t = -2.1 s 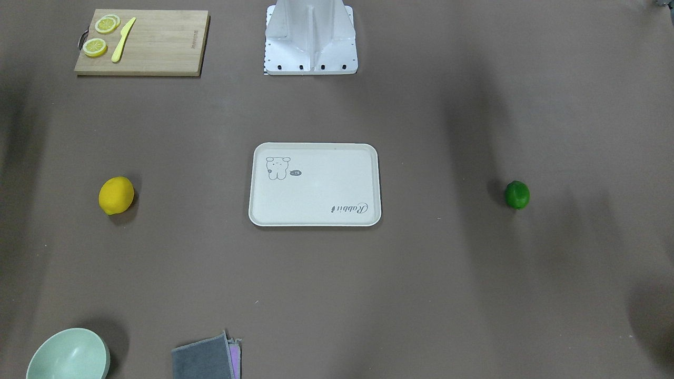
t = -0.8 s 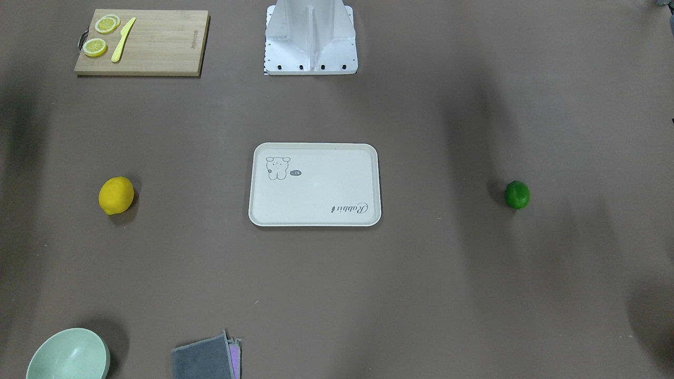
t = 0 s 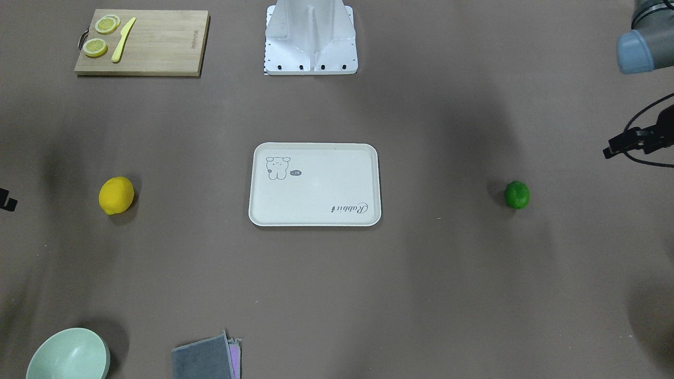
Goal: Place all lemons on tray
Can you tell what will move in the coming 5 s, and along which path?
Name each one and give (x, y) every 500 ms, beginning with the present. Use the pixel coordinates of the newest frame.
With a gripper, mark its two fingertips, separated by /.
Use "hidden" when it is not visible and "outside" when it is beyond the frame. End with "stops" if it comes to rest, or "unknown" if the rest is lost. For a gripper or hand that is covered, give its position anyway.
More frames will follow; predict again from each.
yellow lemon: (116, 196) (116, 196) (116, 196) (116, 196) (116, 196) (116, 196) (116, 196) (127, 202) (140, 207) (183, 200) (227, 194)
green lime: (517, 195) (517, 195) (517, 195) (517, 195) (517, 195) (518, 191) (519, 181) (512, 169) (505, 158) (491, 162) (477, 166)
robot's left gripper: (642, 150)/(605, 154) (578, 149)/(542, 151) (544, 171)/(510, 173) (538, 186)/(506, 187) (531, 192)/(501, 192) (525, 193)/(506, 193) (528, 180)/(509, 180) (525, 156)/(504, 157) (513, 153)/(491, 156) (493, 155)/(471, 160) (474, 155)/(453, 160)
robot's right gripper: (18, 205)/outside (81, 217)/(37, 218) (116, 212)/(75, 216) (125, 205)/(85, 211) (132, 200)/(94, 206) (136, 193)/(99, 199) (135, 188)/(103, 193) (133, 189)/(106, 194) (160, 199)/(133, 205) (226, 204)/(199, 211) (267, 190)/(242, 199)

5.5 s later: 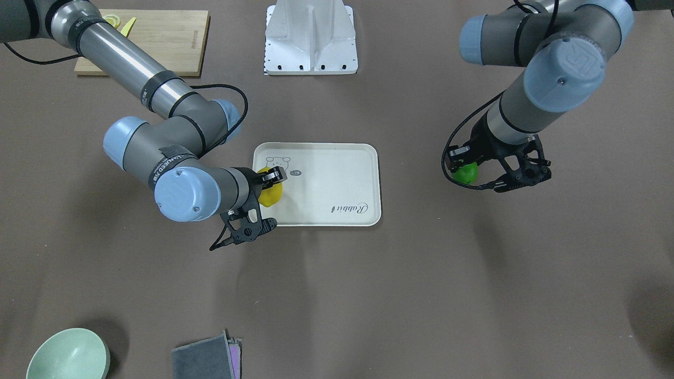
green lime: (464, 169) (435, 171) (405, 172) (369, 179) (337, 184) (322, 180) (321, 180) stops
robot's left gripper: (473, 163)/(452, 168) (456, 167)/(436, 173) (411, 165)/(391, 172) (372, 172)/(353, 180) (345, 178)/(327, 186) (329, 174)/(312, 183) (328, 168)/(302, 181) (400, 164)/(367, 175) (497, 161)/(460, 168) (567, 145)/(528, 148) (639, 147)/(598, 146)
robot's right gripper: (279, 176)/(256, 186) (279, 172)/(257, 182) (273, 180)/(240, 193) (235, 201)/(200, 214) (147, 190)/(113, 199) (91, 166)/(56, 174) (1, 174)/outside outside outside stops

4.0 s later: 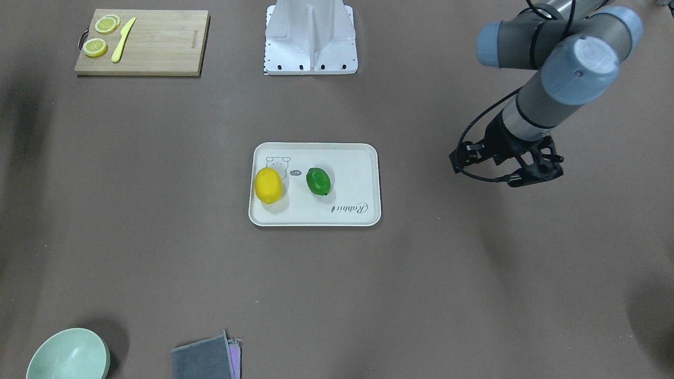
robot's left gripper: (491, 162)/(454, 169) (563, 146)/(524, 149) (634, 147)/(594, 146) (670, 135)/(629, 129) outside/(637, 112) outside/(659, 100) outside/(667, 88) stops

